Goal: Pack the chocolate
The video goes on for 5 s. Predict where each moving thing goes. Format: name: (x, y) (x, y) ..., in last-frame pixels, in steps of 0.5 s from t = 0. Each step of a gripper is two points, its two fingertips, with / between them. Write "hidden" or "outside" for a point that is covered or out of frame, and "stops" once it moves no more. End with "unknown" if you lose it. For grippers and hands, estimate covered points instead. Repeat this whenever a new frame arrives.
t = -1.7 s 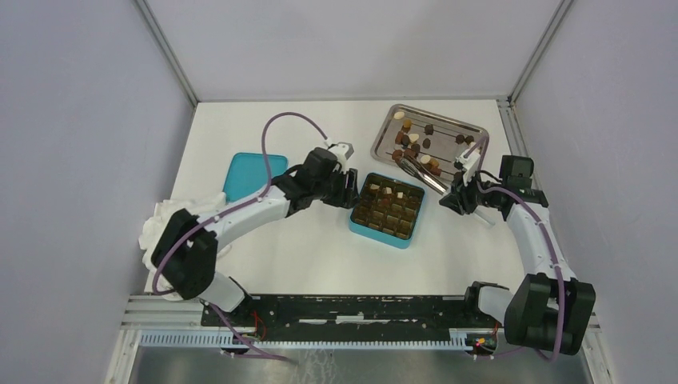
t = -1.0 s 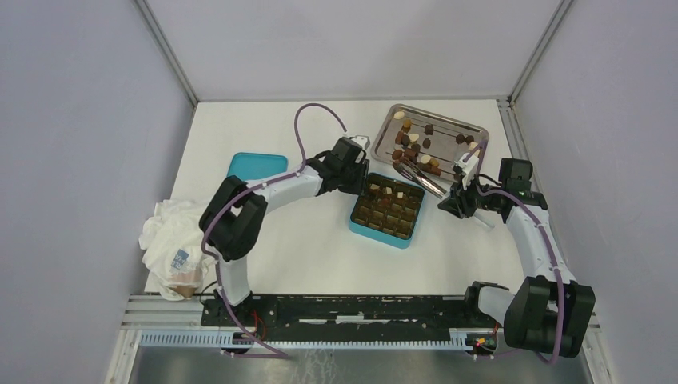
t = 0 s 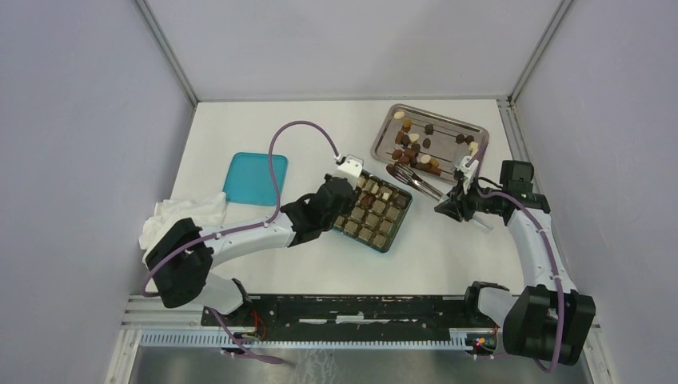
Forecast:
metal tongs: (441, 196) (441, 203) (441, 209) (439, 214) (438, 216) (440, 204) (460, 178) (468, 159) (463, 153) stops
brown oval chocolate: (391, 169) (391, 180) (392, 191) (389, 198) (387, 202) (387, 207) stops
robot's left gripper: (345, 188)/(345, 188) (350, 189)/(350, 189) (353, 195)/(357, 196) (334, 180)/(358, 185) (306, 178)/(333, 185) (294, 173)/(321, 184) (284, 182)/(311, 194) stops
robot's right gripper: (435, 207)/(439, 200) (437, 208)/(441, 201) (440, 219)/(443, 211) (440, 223)/(442, 216) (437, 228)/(439, 220) (436, 222)/(440, 213) (459, 179)/(466, 173) (465, 172)/(473, 167) (459, 164)/(467, 158) (454, 165)/(462, 160) (455, 164)/(461, 160)

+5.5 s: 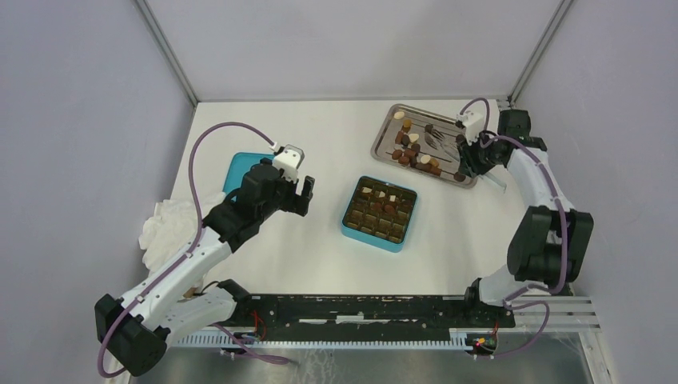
metal tongs: (465, 158) (452, 194) (450, 215) (450, 215) (450, 215) (449, 212) (450, 214) (450, 218) (447, 221) stops
dark chocolate piece: (429, 138) (405, 172) (400, 195) (400, 195) (399, 196) (398, 197) (398, 198) (400, 203) (396, 207) stops
robot's left gripper: (283, 182)/(311, 194) (313, 199)/(335, 206) (342, 197)/(353, 198) (355, 194)/(359, 195) (355, 195)/(355, 195) (344, 189)/(344, 189) (346, 192)/(346, 192) (343, 195)/(352, 197) (323, 171)/(347, 174) (302, 171)/(327, 173) (298, 174)/(324, 178)
robot's right gripper: (459, 170)/(466, 165) (448, 203)/(453, 195) (445, 225)/(450, 217) (444, 226)/(448, 217) (443, 227)/(447, 219) (443, 221)/(446, 211) (445, 227)/(449, 218) (445, 229)/(448, 221) stops

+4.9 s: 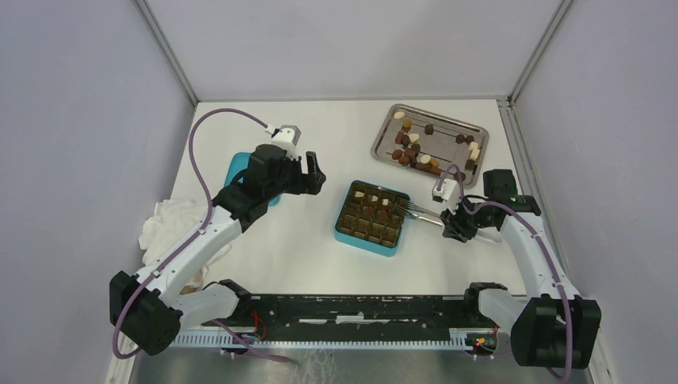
metal tongs: (445, 222) (445, 223) (453, 196) (465, 153) (461, 142) (458, 141) (458, 140) (458, 143) (455, 152) (432, 177) (409, 210)
dark chocolate piece: (429, 129) (429, 129) (429, 129) (429, 129) (429, 129) (429, 129) (429, 129) (429, 129) (420, 131) (383, 155) (355, 201)
robot's left gripper: (299, 174)/(324, 177) (295, 175)/(321, 180) (291, 174)/(318, 180) (283, 178)/(311, 185) stops
robot's right gripper: (442, 233)/(446, 225) (441, 234)/(445, 225) (448, 206)/(454, 198) (463, 162)/(471, 156) (457, 150)/(465, 146) (453, 151)/(462, 147) (453, 152)/(461, 148) (454, 151)/(461, 148) (455, 159)/(463, 155) (431, 182)/(435, 174) (407, 222)/(408, 213)

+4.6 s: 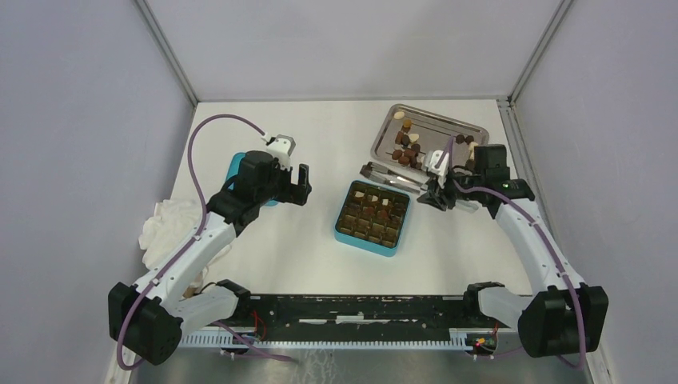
metal tongs: (420, 189) (405, 217) (405, 220) (402, 216) (402, 215) (402, 214) (412, 204) (437, 180) (456, 151) stops
dark chocolate piece: (366, 171) (351, 212) stops
robot's right gripper: (418, 198)/(421, 188) (405, 227)/(405, 217) (403, 230)/(403, 221) (400, 225)/(400, 215) (400, 226)/(401, 214) (400, 227)/(401, 215) (409, 216)/(411, 205) (435, 189)/(441, 180) (450, 161)/(459, 153) (451, 159)/(460, 152) (457, 161)/(465, 154)

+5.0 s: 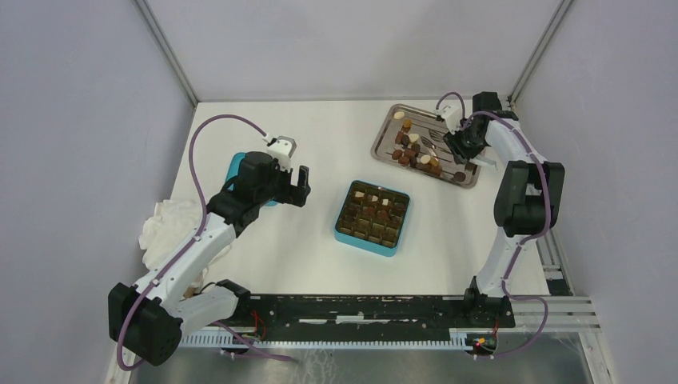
teal chocolate box: (372, 217) (372, 217) (372, 217) (372, 217) (372, 217) (372, 217) (372, 217) (372, 217) (369, 218) (361, 219) (352, 217)
metal tongs: (458, 147) (451, 147) (447, 146) (447, 147) (450, 153) (440, 180) (433, 197) stops
brown oval chocolate: (381, 213) (381, 213) (381, 213) (381, 213) (381, 213) (381, 213) (381, 213) (381, 213) (379, 215) (370, 217) (362, 214)
dark chocolate piece: (396, 210) (396, 210) (396, 210) (396, 210) (396, 210) (396, 210) (396, 210) (396, 210) (394, 212) (386, 215) (378, 213)
dark chocolate piece: (352, 211) (352, 211) (352, 211) (352, 211) (352, 211) (352, 211) (352, 211) (352, 211) (350, 210) (343, 206) (335, 202)
white chocolate piece: (413, 138) (413, 138) (414, 136) (415, 134) (415, 134) (398, 152) (392, 167) (390, 168) stops
robot's left gripper: (282, 180)/(309, 189) (282, 180)/(309, 189) (282, 180)/(309, 189) (282, 180)/(309, 189) (289, 181)/(315, 191) (325, 190)/(343, 193) (339, 195)/(350, 197) (345, 197)/(350, 198) (348, 198)/(348, 198) (332, 190)/(332, 190) (326, 190)/(326, 190)
robot's right gripper: (457, 162)/(465, 155) (451, 163)/(458, 155) (445, 159)/(453, 152) (445, 156)/(452, 151) (450, 159)/(457, 153) (435, 191)/(441, 183) (428, 207)/(432, 198) (426, 208)/(431, 199) (425, 210)/(430, 201) (428, 201)/(432, 191) (430, 203)/(433, 192)

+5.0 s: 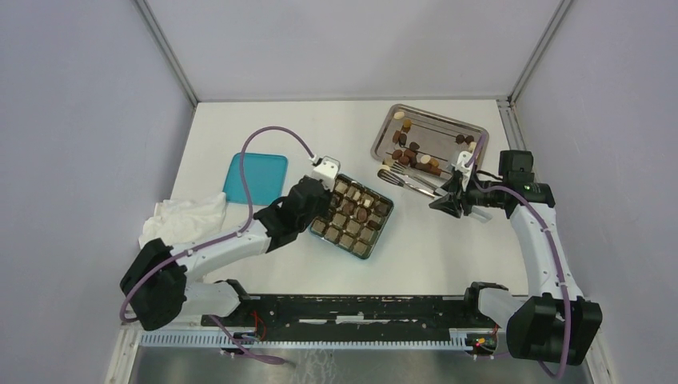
teal chocolate box: (352, 216) (372, 213) (378, 213) stops
metal tongs: (434, 195) (433, 203) (426, 216) (423, 217) (421, 218) (421, 219) (422, 218) (439, 197) (463, 174) (468, 174) (472, 173)
brown oval chocolate: (361, 214) (381, 209) (388, 209) stops
dark chocolate piece: (377, 213) (396, 206) (403, 206) stops
dark chocolate piece: (335, 202) (353, 204) (359, 206) stops
white chocolate piece: (386, 168) (382, 183) (373, 206) (372, 211) (371, 212) stops
robot's left gripper: (329, 191)/(329, 191) (352, 192)/(352, 192) (349, 192)/(360, 194) (310, 167)/(338, 173) (279, 178)/(309, 186) stops
robot's right gripper: (430, 203)/(433, 193) (433, 209)/(436, 198) (421, 229)/(423, 218) (420, 229)/(422, 219) (419, 230)/(421, 220) (418, 231)/(421, 221) (418, 232)/(420, 220) (433, 208)/(438, 197) (456, 183)/(464, 175) (469, 184)/(477, 178) (470, 183)/(477, 177)

